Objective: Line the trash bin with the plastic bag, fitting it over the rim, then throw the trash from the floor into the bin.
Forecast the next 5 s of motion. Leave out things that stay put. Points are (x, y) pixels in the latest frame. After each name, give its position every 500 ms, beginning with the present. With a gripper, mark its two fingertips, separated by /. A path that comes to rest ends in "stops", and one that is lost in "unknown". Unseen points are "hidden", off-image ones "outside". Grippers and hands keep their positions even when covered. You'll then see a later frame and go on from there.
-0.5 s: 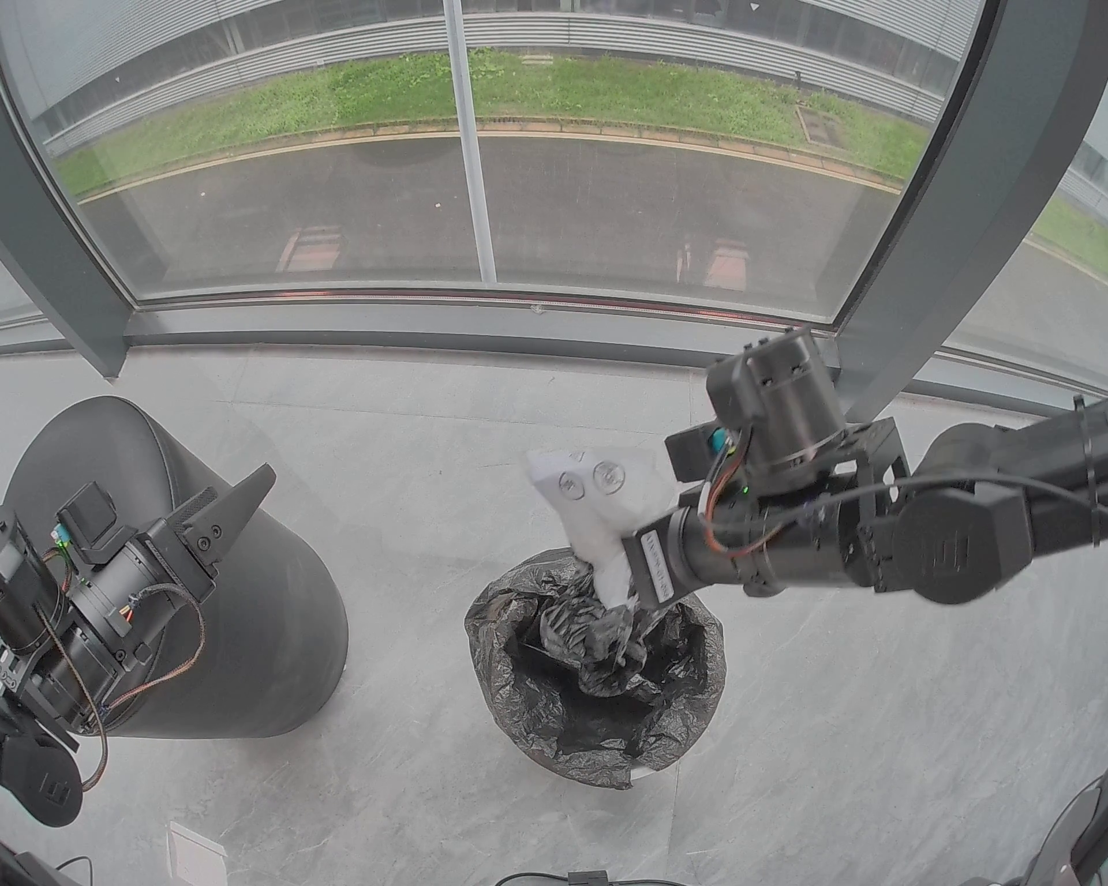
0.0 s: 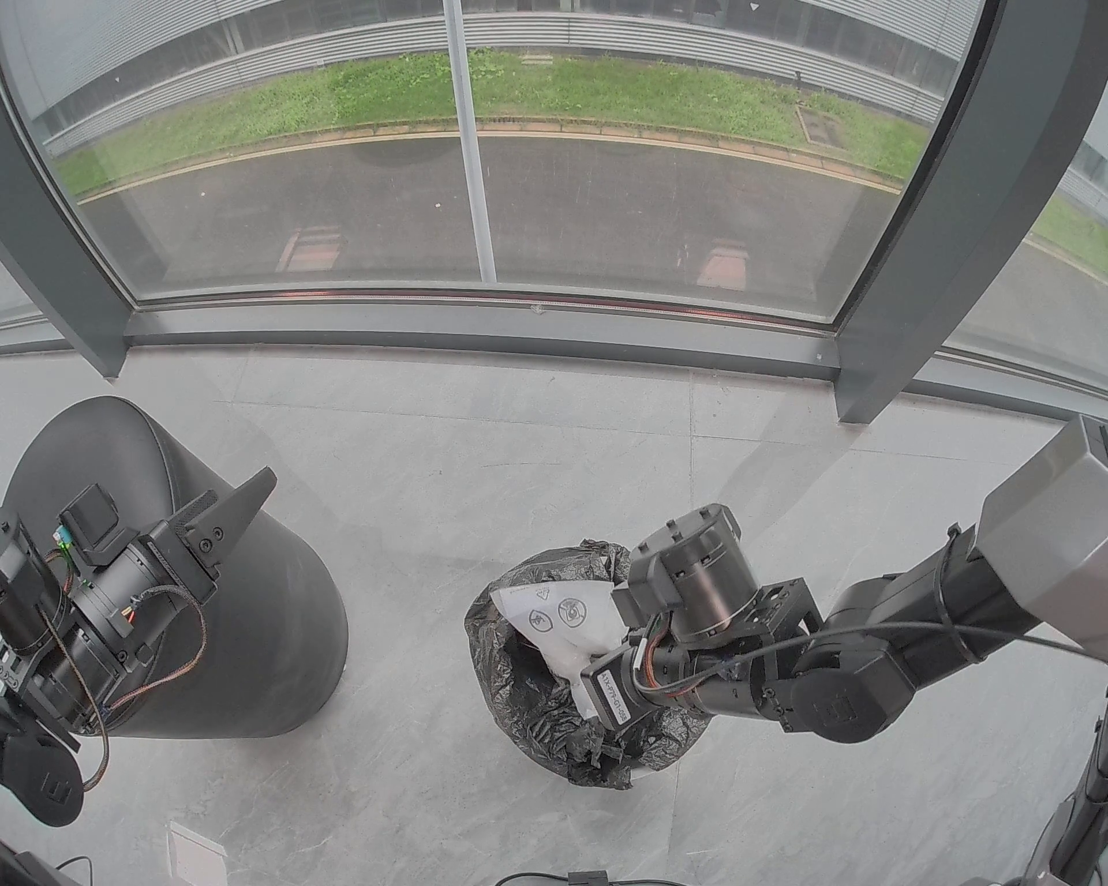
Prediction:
white plastic wrapper: (570, 637) (577, 645) (584, 654) stops
crumpled black plastic bag: (583, 737) (586, 728) (588, 718) (587, 715) stops
robot's left gripper: (223, 505)/(276, 486) (227, 511)/(280, 493) (227, 512)/(281, 494) (228, 514)/(282, 496) (229, 515)/(283, 497) (230, 515)/(284, 497) (231, 517)/(286, 500) (241, 522)/(294, 510) (202, 500)/(257, 499) (134, 548)/(184, 564) (39, 693)/(97, 735)
robot's right gripper: (597, 659)/(603, 655) (610, 665)/(616, 661) (551, 670)/(634, 625) (518, 693)/(601, 652) (521, 658)/(596, 629) (515, 645)/(589, 622) (524, 643)/(597, 622) (527, 640)/(614, 613) (697, 596)/(801, 566) (1019, 511)/(1086, 506) outside

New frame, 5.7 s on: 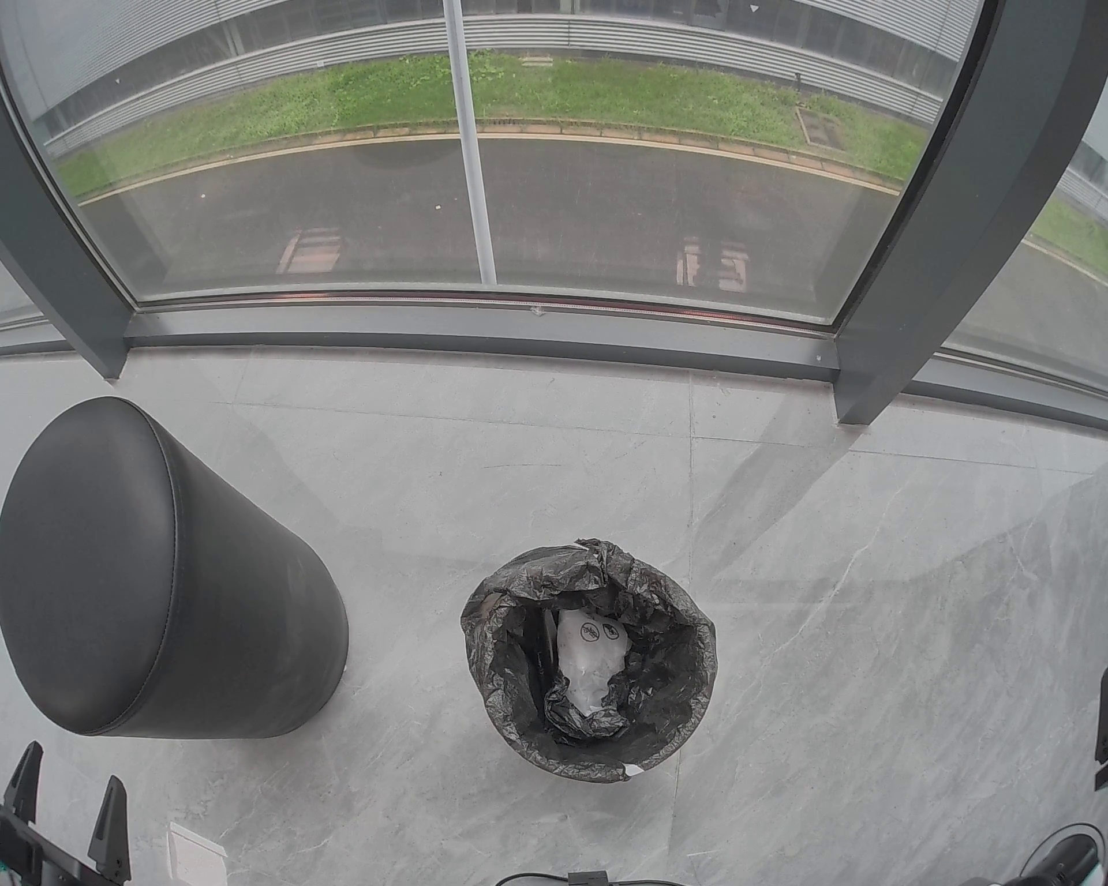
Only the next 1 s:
robot's right gripper: outside (1086, 697)/outside (1096, 696)/outside

